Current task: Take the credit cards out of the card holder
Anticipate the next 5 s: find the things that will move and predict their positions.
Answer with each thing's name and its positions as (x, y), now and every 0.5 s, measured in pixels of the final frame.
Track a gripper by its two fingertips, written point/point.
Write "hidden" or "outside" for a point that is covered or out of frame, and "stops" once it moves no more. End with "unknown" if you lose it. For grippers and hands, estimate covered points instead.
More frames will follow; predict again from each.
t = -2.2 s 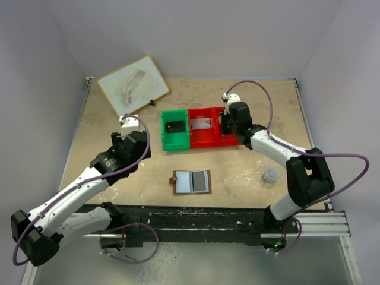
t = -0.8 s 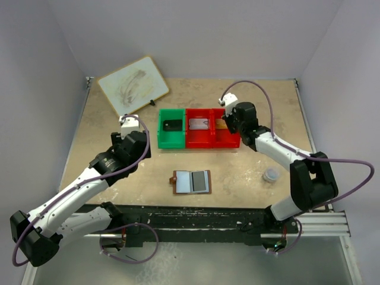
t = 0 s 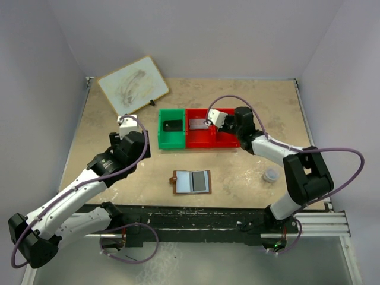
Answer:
robot's left gripper: (124, 146)/(144, 145) (124, 146)/(144, 145) (122, 146)/(143, 144) (122, 146)/(143, 145) (122, 147)/(143, 145) (123, 147)/(144, 145) (123, 147)/(143, 146) (123, 147)/(144, 146) (124, 148)/(144, 146) (126, 149)/(146, 148) (131, 150)/(150, 150)
robot's right gripper: (227, 119)/(227, 119) (223, 117)/(223, 117) (225, 119)/(225, 119) (223, 116)/(223, 116) (221, 121)/(221, 121) (221, 120)/(221, 120) (221, 128)/(223, 118) (224, 126)/(227, 115) (229, 111)/(237, 101) (220, 126)/(235, 120) (195, 165)/(204, 162)

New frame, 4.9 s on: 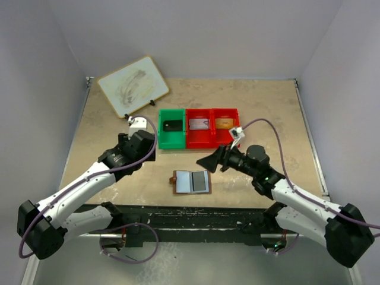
dark grey card: (199, 181) (198, 179) (196, 177) (195, 174) (192, 175) (190, 176) (187, 177) stops
robot's left gripper: (130, 150)/(149, 150) (154, 153)/(171, 152) (176, 163)/(191, 165) (179, 171)/(189, 173) (178, 188)/(187, 189) (190, 192)/(200, 192) (183, 191)/(195, 191) (160, 182)/(177, 180) (159, 172)/(177, 169) (169, 173)/(186, 173) (175, 176)/(186, 178)
robot's right gripper: (197, 161)/(207, 157) (190, 195)/(202, 194) (188, 191)/(201, 194) (192, 177)/(205, 183) (186, 169)/(199, 173) (179, 167)/(192, 167) (186, 160)/(201, 160) (191, 170)/(202, 171) (187, 172)/(194, 174) (188, 179)/(192, 181) (188, 180)/(190, 182)

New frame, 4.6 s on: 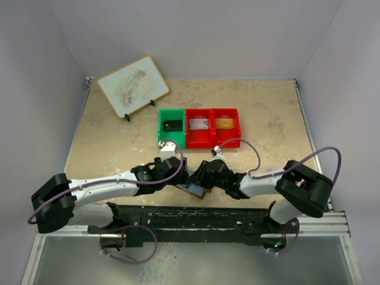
dark grey card: (186, 178) (186, 178) (186, 178) (187, 179) (189, 180) (190, 180) (190, 180) (194, 181) stops
robot's left gripper: (171, 174)/(187, 174) (175, 177)/(185, 178) (179, 177)/(182, 177) (178, 178)/(180, 178) (179, 178)/(180, 179) (180, 179)/(182, 179) (181, 179)/(182, 179) (180, 179)/(181, 179) (179, 178)/(183, 179) (186, 181)/(190, 182) (187, 181)/(189, 182)
robot's right gripper: (188, 179)/(192, 180) (188, 181)/(190, 182) (189, 181)/(191, 182) (190, 181)/(190, 181) (192, 183)/(192, 183) (194, 184)/(194, 184) (193, 182)/(193, 182) (199, 184)/(199, 184) stops

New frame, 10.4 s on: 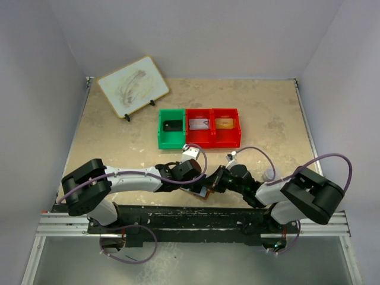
dark grey card: (197, 182) (200, 183) (207, 172) (206, 151) (188, 139) (174, 131) hidden hidden hidden hidden hidden
robot's left gripper: (188, 179)/(189, 180) (186, 179)/(188, 180) (179, 174)/(190, 177) (144, 155)/(162, 153) (113, 146)/(131, 140) (104, 147)/(122, 139) (102, 146)/(120, 138) (101, 146)/(120, 138) (101, 146)/(120, 138) (93, 147)/(111, 137) (90, 147)/(109, 136)
robot's right gripper: (200, 183)/(200, 183) (202, 183)/(202, 183) (208, 173)/(208, 173) (207, 152)/(207, 152) (191, 141)/(191, 141) (172, 126)/(172, 126) (170, 127)/(170, 127) (169, 124)/(169, 124) (172, 122)/(172, 122) stops

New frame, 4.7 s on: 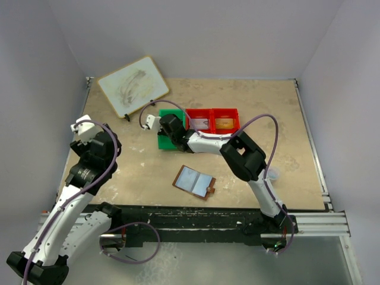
brown card holder: (194, 182) (194, 182) (194, 182) (194, 182) (194, 182) (194, 182) (193, 183) (188, 182) (184, 181) stops
robot's left gripper: (89, 147)/(108, 136) (90, 147)/(109, 136) (91, 147)/(110, 136) (90, 147)/(110, 136) (92, 147)/(112, 136) (93, 147)/(112, 136) (93, 147)/(113, 137) (93, 147)/(113, 137) (114, 146)/(132, 139) (159, 169)/(169, 166) (168, 178)/(175, 175)
robot's right gripper: (173, 122)/(173, 121) (173, 123)/(175, 120) (175, 122)/(175, 122) (173, 118)/(181, 112) (177, 157)/(190, 156) (181, 174)/(195, 176) (182, 175)/(195, 177) (181, 175)/(192, 178) (176, 175)/(184, 178) stops

